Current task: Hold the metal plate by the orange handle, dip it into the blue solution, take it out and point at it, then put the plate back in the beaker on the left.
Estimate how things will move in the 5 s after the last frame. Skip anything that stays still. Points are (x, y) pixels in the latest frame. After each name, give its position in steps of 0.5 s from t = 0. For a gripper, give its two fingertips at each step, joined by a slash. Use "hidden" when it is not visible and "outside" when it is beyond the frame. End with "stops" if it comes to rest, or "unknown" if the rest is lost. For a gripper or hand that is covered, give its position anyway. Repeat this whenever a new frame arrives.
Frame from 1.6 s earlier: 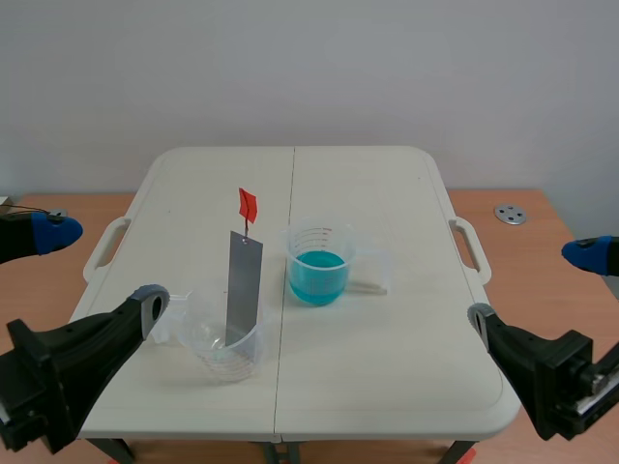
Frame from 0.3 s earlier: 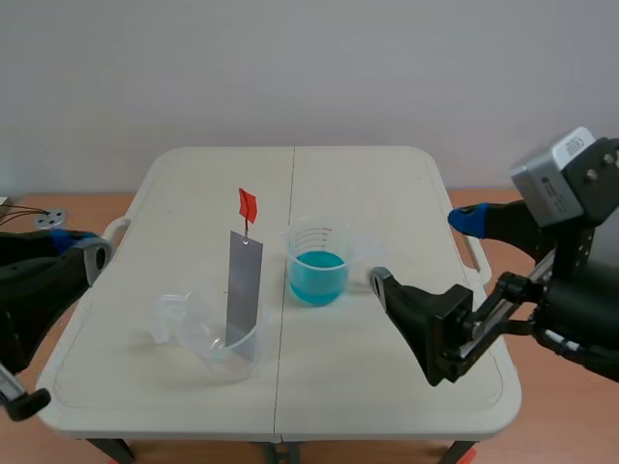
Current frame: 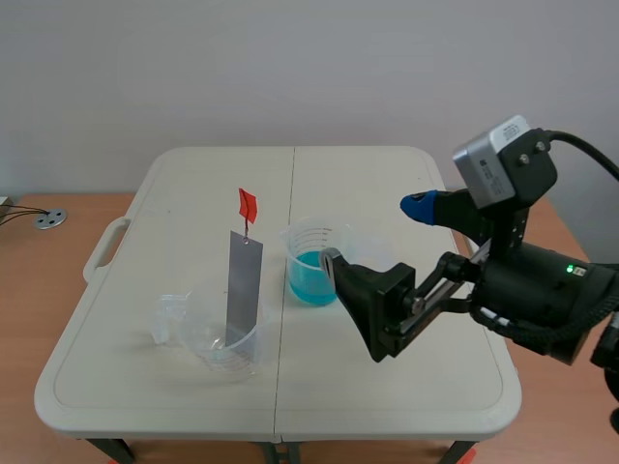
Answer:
metal plate with orange handle: (243, 286) (243, 286) (243, 286) (243, 286) (243, 286) (239, 288) (227, 290) (212, 287) (202, 275) (193, 252) (207, 223)
robot's right gripper: (340, 254)/(413, 210) (282, 238)/(354, 202) (227, 223)/(301, 193) (212, 217)/(270, 197) (223, 216)/(259, 204) (233, 213)/(248, 208) (222, 219)/(224, 218) (205, 218)/(207, 217) (192, 205)/(194, 204) (180, 168)/(182, 167) (159, 125)/(161, 123)

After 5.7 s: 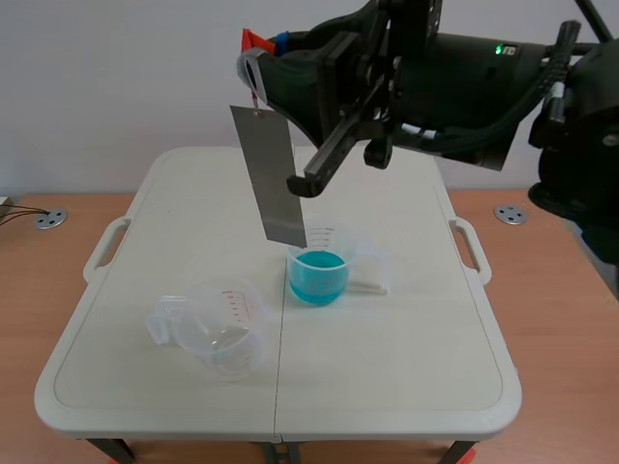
metal plate with orange handle: (272, 169) (311, 124) (330, 111) (326, 125) (326, 129) (328, 129) (329, 129) (330, 130) (329, 130) (328, 147) (330, 190)
robot's left gripper: outside outside outside outside (109, 268)/(109, 269) (232, 230)/(233, 231) (275, 215)/(276, 216) (280, 212)/(281, 213) (161, 189)/(162, 190) outside outside
robot's right gripper: (259, 62)/(261, 60) outside outside (338, 22)/(340, 21) (339, 23)/(340, 21) (339, 22)/(340, 21) (339, 23)/(340, 21) (339, 23)/(340, 21) (339, 24)/(340, 23) (338, 43)/(340, 42) (337, 109)/(338, 108)

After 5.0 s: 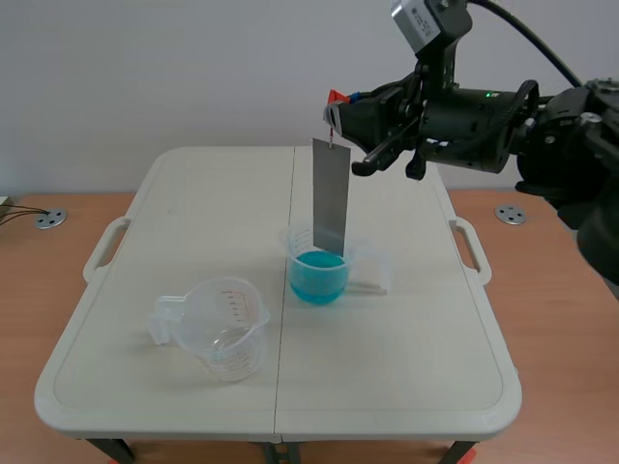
metal plate with orange handle: (330, 190) (322, 232) (327, 230) (327, 230) (327, 228) (322, 216) (318, 204) (313, 179) (315, 140) (323, 119) (321, 116)
robot's left gripper: outside outside outside outside outside outside outside outside outside outside (23, 287)/(24, 288)
robot's right gripper: (337, 109)/(338, 108) (324, 161)/(326, 160) (329, 168)/(331, 167) (329, 169)/(331, 168) (329, 169)/(331, 168) (329, 169)/(331, 168) (323, 164)/(324, 163) (310, 104)/(311, 103) (318, 37)/(320, 36) (330, 8)/(332, 6) (332, 6)/(334, 5)

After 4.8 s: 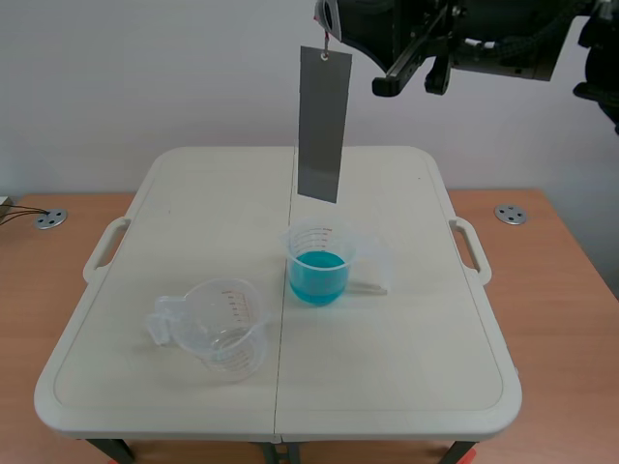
metal plate with orange handle: (322, 116) (319, 117) (320, 117) (320, 117) (321, 117) (321, 117) (299, 123) (244, 135) (202, 158) (175, 185) (176, 201)
robot's left gripper: outside (138, 237)/(138, 238) (242, 211)/(243, 211) (248, 213)/(248, 214) (245, 213)/(246, 213) (92, 195)/(93, 196) outside outside outside outside outside
robot's right gripper: (332, 6)/(334, 4) (332, 6)/(334, 5) (332, 7)/(334, 5) (332, 7)/(334, 5) (332, 7)/(334, 5) (332, 7)/(334, 6) (312, 25)/(314, 24) (243, 10)/(245, 8) (171, 33)/(173, 31) (129, 64)/(132, 63) (138, 86)/(140, 84)

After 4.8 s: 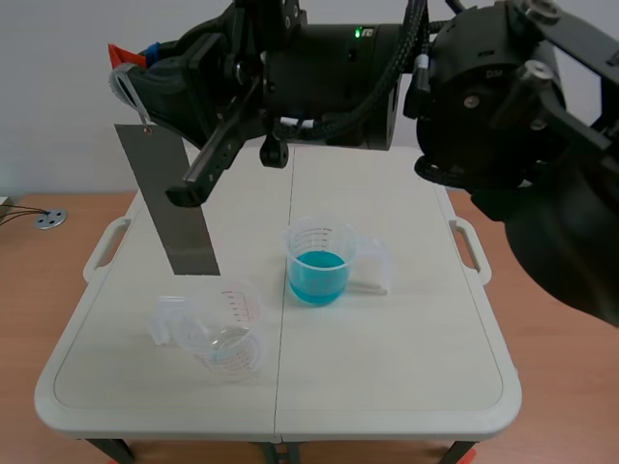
metal plate with orange handle: (171, 190) (183, 216) (196, 242) (211, 270) (225, 298) (232, 291) (234, 286) stops
robot's left gripper: outside outside outside outside outside outside outside outside outside outside outside/(50, 298)
robot's right gripper: (133, 77)/(136, 76) (158, 119)/(160, 118) (186, 150)/(188, 148) (192, 206)/(194, 205) (207, 238)/(208, 237) (199, 247)/(218, 233) (210, 221)/(273, 184) (251, 214)/(314, 162) (330, 245)/(401, 179) (422, 286)/(498, 221) (427, 287)/(504, 222)

